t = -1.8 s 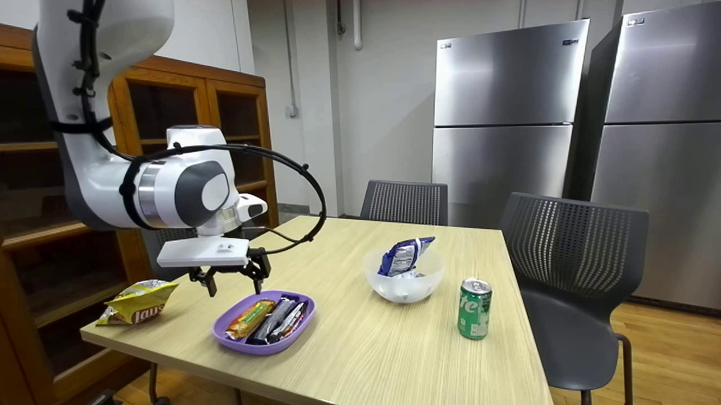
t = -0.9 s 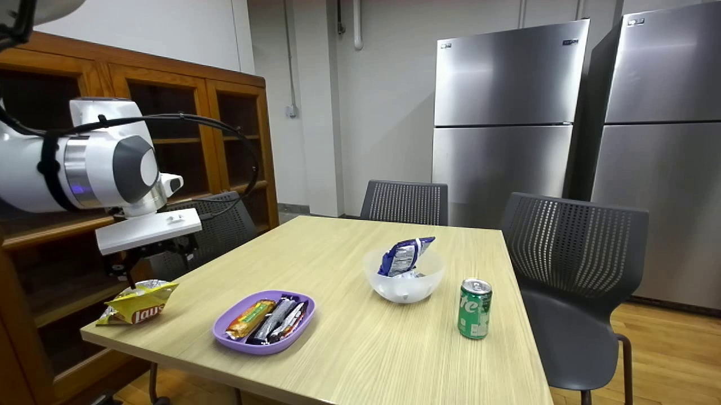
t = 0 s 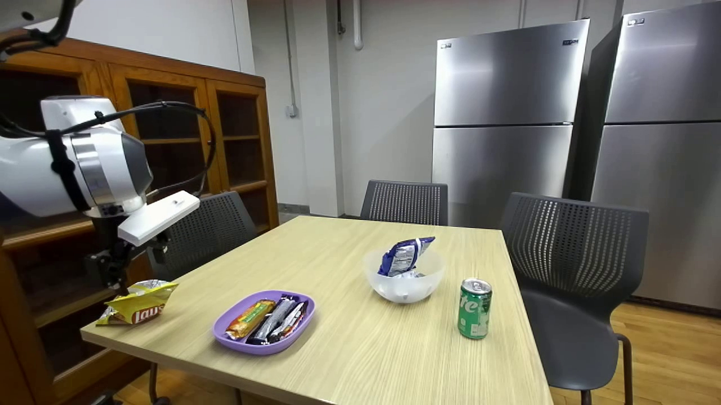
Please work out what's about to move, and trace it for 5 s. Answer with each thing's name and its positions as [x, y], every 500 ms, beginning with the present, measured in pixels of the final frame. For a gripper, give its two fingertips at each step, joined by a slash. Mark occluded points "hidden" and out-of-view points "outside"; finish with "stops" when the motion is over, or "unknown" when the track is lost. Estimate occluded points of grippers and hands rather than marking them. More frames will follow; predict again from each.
yellow Lay's chip bag: [139, 304] [139, 304] [139, 304] [139, 304] [139, 307] [141, 305] [144, 303] [154, 295] [174, 280] [204, 265] [233, 249]
gripper: [159, 263]/[126, 292] [151, 258]/[134, 287] [151, 271]/[142, 299] [152, 273]/[145, 300] [152, 284]/[147, 303] [152, 294]/[151, 297] [154, 295]/[154, 295] [159, 283]/[159, 284] [182, 267]/[182, 268] [206, 253]/[206, 253] [236, 235]/[235, 236]

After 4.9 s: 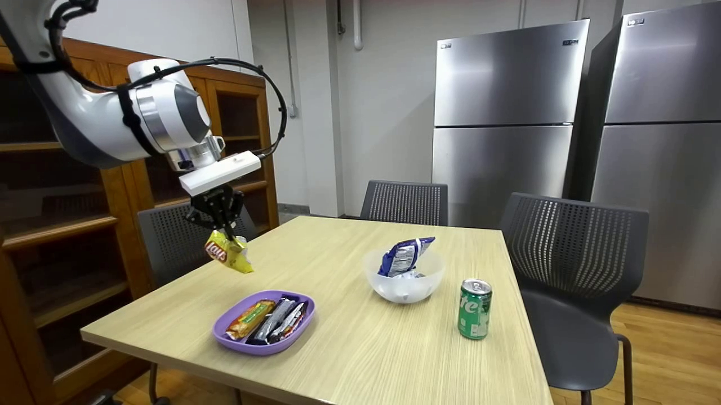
yellow Lay's chip bag: [229, 251] [259, 239] [290, 226] [320, 215] [338, 221] [355, 231] [366, 240] [377, 246] [386, 248] stops
gripper: [232, 237]/[231, 238] [261, 225]/[260, 225] [293, 216]/[292, 216] [321, 200]/[320, 200] [338, 203]/[338, 203] [355, 211]/[354, 211] [364, 220]/[364, 221] [375, 231]/[374, 231] [389, 231]/[388, 231] [396, 232]/[396, 232] [399, 234]/[399, 234]

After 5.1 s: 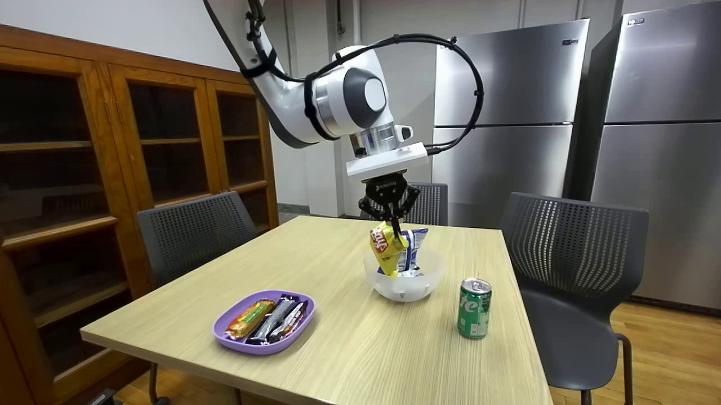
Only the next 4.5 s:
yellow Lay's chip bag: [388, 249] [391, 264] stops
gripper: [398, 234]/[398, 235] [403, 238]/[392, 241] [414, 231]/[381, 241] [403, 229]/[364, 240] [378, 244]/[336, 253] [352, 267]/[303, 271] [330, 285]/[278, 283] stops

